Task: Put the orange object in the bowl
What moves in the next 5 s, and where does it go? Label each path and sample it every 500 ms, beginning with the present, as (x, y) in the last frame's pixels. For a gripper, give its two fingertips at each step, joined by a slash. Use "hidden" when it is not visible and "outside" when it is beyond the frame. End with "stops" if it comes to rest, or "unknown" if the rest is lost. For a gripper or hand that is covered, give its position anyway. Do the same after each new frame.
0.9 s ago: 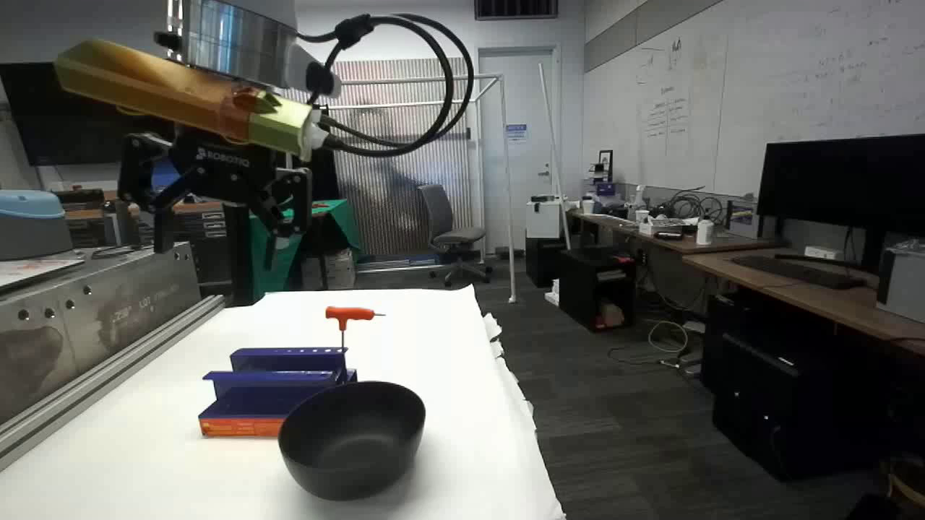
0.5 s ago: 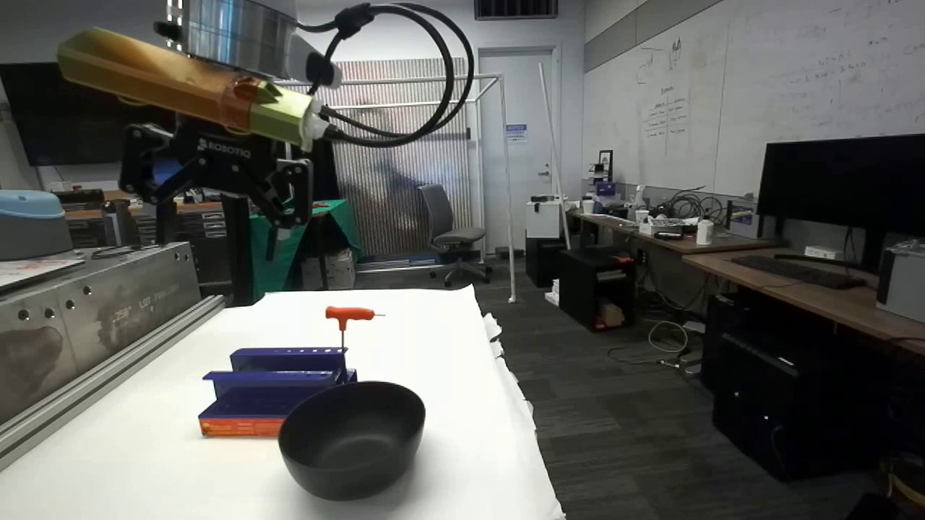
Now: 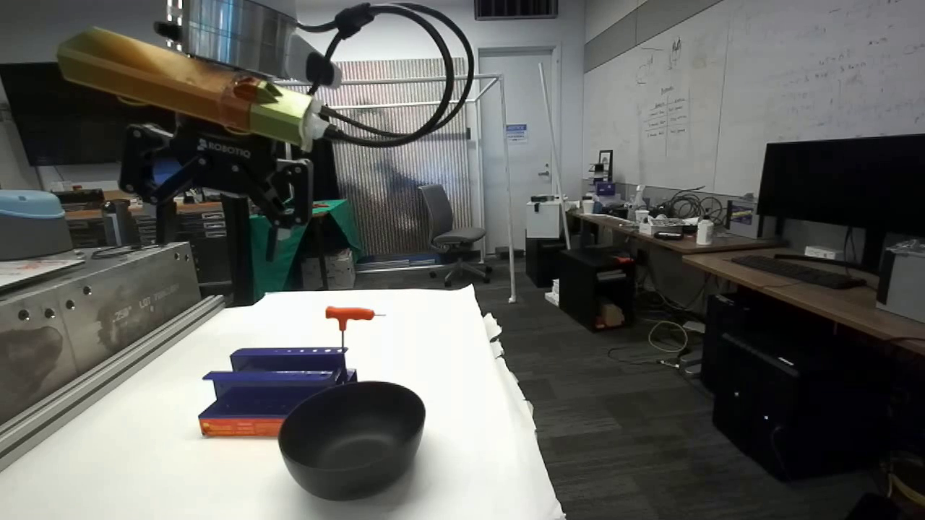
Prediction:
orange T-handle hex key: (347, 326) (347, 326) (347, 326) (347, 326) (346, 326) (345, 326) (346, 323) (345, 316) (348, 316) (352, 316) (367, 356)
gripper: (270, 260)/(173, 245) (271, 251)/(187, 243) (323, 259)/(269, 252) (368, 281)/(328, 274) (361, 318)/(335, 307) (346, 334)/(332, 324) (346, 330)/(340, 326) (341, 309)/(335, 306) (314, 217)/(307, 217) (343, 288)/(336, 290) (373, 371)/(365, 371)

